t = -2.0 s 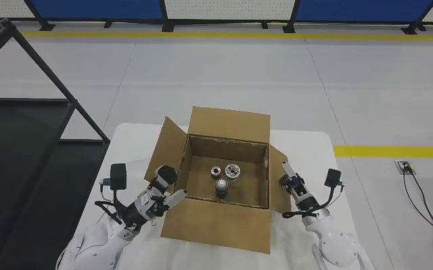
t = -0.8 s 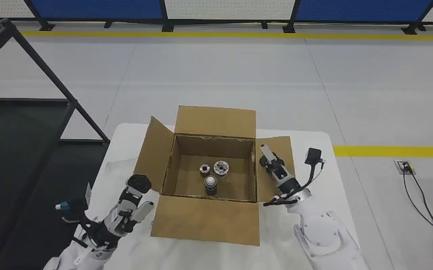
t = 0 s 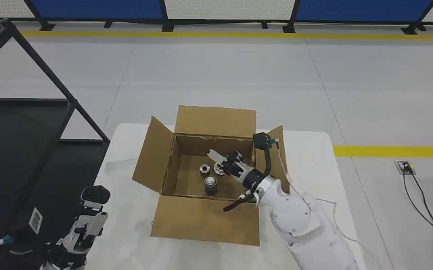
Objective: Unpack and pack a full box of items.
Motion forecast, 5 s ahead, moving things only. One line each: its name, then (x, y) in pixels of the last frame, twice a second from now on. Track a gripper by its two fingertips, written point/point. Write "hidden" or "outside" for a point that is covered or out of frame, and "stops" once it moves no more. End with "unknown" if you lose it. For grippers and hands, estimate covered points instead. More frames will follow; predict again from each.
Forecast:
robot's left gripper: (98, 186)/(103, 216) (92, 181)/(88, 202) (72, 183)/(55, 199) (73, 184)/(54, 200) (75, 182)/(58, 197) (75, 182)/(58, 195) (80, 179)/(64, 192) (83, 179)/(68, 191) (86, 179)/(72, 191) stops
robot's right gripper: (208, 152)/(229, 155) (194, 169)/(225, 162) (195, 169)/(231, 159) (197, 166)/(233, 158) (196, 185)/(231, 168) (194, 185)/(229, 169) (201, 172)/(241, 161) (240, 166)/(280, 169) (248, 165)/(279, 174) (248, 166)/(275, 174) (244, 169)/(273, 175)

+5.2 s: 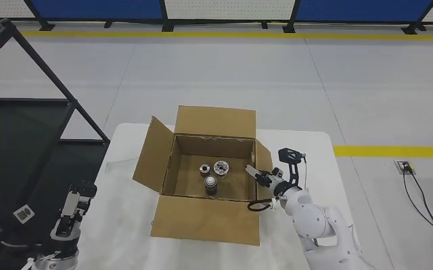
blue spray can: (210, 185) (210, 185) hidden hidden hidden (217, 165) (252, 160) (281, 165) (317, 168) (330, 176) (328, 186)
robot's left gripper: (85, 182)/(73, 195) (84, 184)/(70, 197) (77, 187)/(61, 201) (81, 184)/(66, 195) (82, 183)/(68, 193) (85, 183)/(71, 194) (89, 183)/(76, 194) (109, 180)/(102, 191) (96, 181)/(86, 191) stops
robot's right gripper: (245, 166)/(273, 172) (210, 175)/(253, 163) (188, 183)/(226, 165) (193, 183)/(229, 170) (203, 181)/(217, 176) (208, 158)/(219, 155) (265, 159)/(278, 161) (270, 163)/(282, 165) (322, 157)/(334, 164) (333, 174)/(345, 179) (325, 178)/(336, 183)

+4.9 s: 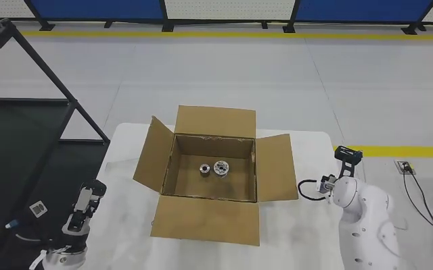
large round metal part with holes: (221, 169) (221, 169) (221, 169) (221, 169) (221, 169) (221, 169) (221, 169) (221, 169) (221, 169) (219, 165) (224, 160)
robot's left gripper: (96, 181)/(86, 190) (96, 181)/(86, 190) (96, 181)/(86, 190) (96, 181)/(86, 190) (89, 182)/(80, 189) (84, 184)/(73, 192) stops
robot's right gripper: (326, 178)/(337, 182) (323, 181)/(335, 185) (314, 178)/(343, 188) (324, 151)/(366, 172) (254, 161)/(299, 157) (209, 170)/(249, 158) (208, 169)/(247, 157) (204, 176)/(237, 157) (210, 176)/(240, 159) (214, 171)/(227, 164) (210, 162)/(223, 155)

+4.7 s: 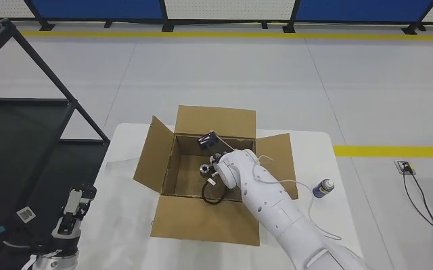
large round metal part with holes: (218, 163) (228, 158) (261, 158) (315, 184) (318, 206) (320, 208) (322, 210) (322, 210) hidden (322, 210) (322, 210)
robot's right gripper: (211, 165)/(223, 158) (212, 164)/(227, 156) (256, 149)/(276, 148) (312, 185)/(333, 190) (311, 203)/(329, 207) (314, 205)/(332, 209) (310, 206)/(336, 212) (306, 202)/(343, 211) (298, 172)/(347, 184) (218, 165)/(263, 151) (192, 170)/(226, 152)

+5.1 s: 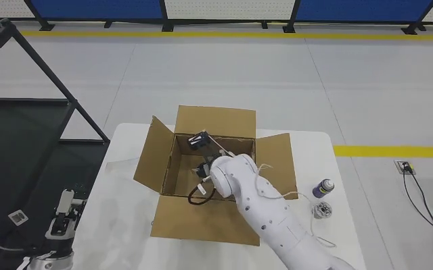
small metal cylinder: hidden hidden hidden (204, 167) (203, 159) (250, 158) (298, 176) (306, 187) (304, 196) stops
robot's right gripper: (191, 172)/(224, 154) (190, 174)/(222, 160) (195, 174)/(213, 166) (193, 166)/(199, 163) (193, 160)/(200, 157) (242, 155)/(251, 153) (302, 174)/(311, 175) (305, 190)/(314, 191) (298, 195)/(306, 196) stops

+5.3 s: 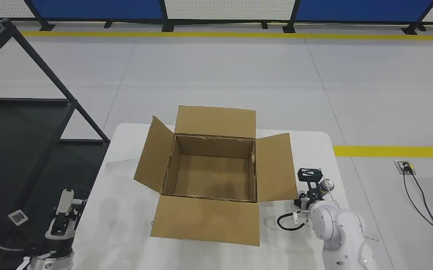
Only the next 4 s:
robot's right gripper: (297, 196)/(305, 196) (293, 196)/(310, 198) (290, 193)/(322, 196) (298, 177)/(334, 188) (311, 167)/(320, 179) (300, 174)/(300, 174) (277, 179)/(277, 179) (265, 175)/(265, 175) (260, 172)/(260, 172)

